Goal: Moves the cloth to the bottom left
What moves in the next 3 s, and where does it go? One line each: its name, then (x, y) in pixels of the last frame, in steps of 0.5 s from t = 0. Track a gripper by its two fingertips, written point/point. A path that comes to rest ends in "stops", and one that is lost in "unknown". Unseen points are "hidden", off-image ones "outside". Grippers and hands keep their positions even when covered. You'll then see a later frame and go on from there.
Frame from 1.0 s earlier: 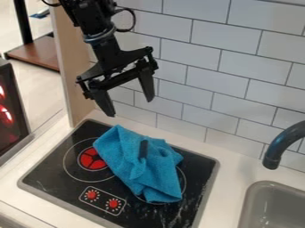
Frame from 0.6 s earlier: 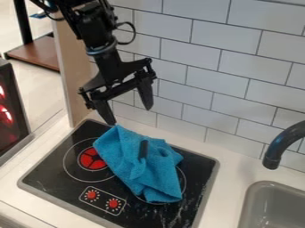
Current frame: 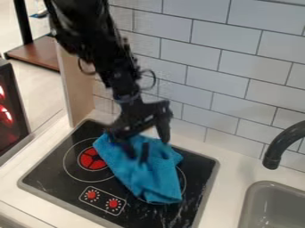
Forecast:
blue cloth: (141, 165) (141, 163) (140, 155) (106, 152) (78, 168) stops
black robot gripper: (133, 158)/(166, 142) (133, 167)/(164, 153) (131, 159)/(163, 144) (99, 154)/(129, 138) (68, 168)/(101, 150) (69, 162)/(101, 143) (74, 139)/(108, 122)

